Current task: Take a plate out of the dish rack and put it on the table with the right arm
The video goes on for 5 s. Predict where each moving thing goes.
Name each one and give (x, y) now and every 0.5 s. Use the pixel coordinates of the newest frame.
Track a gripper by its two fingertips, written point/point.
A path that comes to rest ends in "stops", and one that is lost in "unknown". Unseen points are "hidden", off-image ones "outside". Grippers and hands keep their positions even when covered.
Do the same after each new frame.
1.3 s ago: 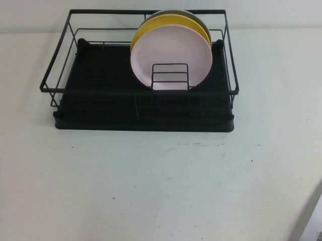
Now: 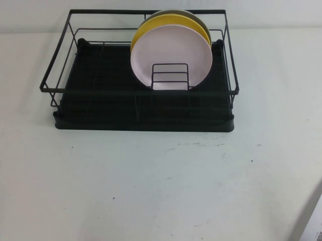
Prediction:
robot's right gripper: outside outside (310, 78)/(310, 78) (227, 37)/(227, 37) (192, 44)/(201, 34) (192, 41)/(201, 30) (190, 43)/(198, 33) (190, 38)/(198, 28) (191, 42)/(199, 33) stops

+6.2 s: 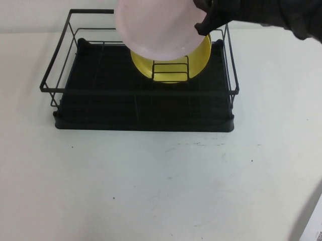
pink plate: (162, 19) (177, 17) (194, 45) (184, 86) (175, 128) (167, 162) (166, 167) stops
robot's right gripper: outside outside (250, 29)/(251, 28) (214, 151)/(216, 151) (202, 169)/(204, 170) (205, 163)/(208, 163) (200, 167)/(214, 170) (199, 171)/(215, 173) (234, 147)/(238, 147) (301, 183)/(302, 183) outside

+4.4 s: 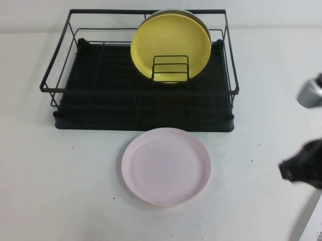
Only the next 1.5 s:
robot's right gripper: (284, 167)/(284, 167) outside outside outside

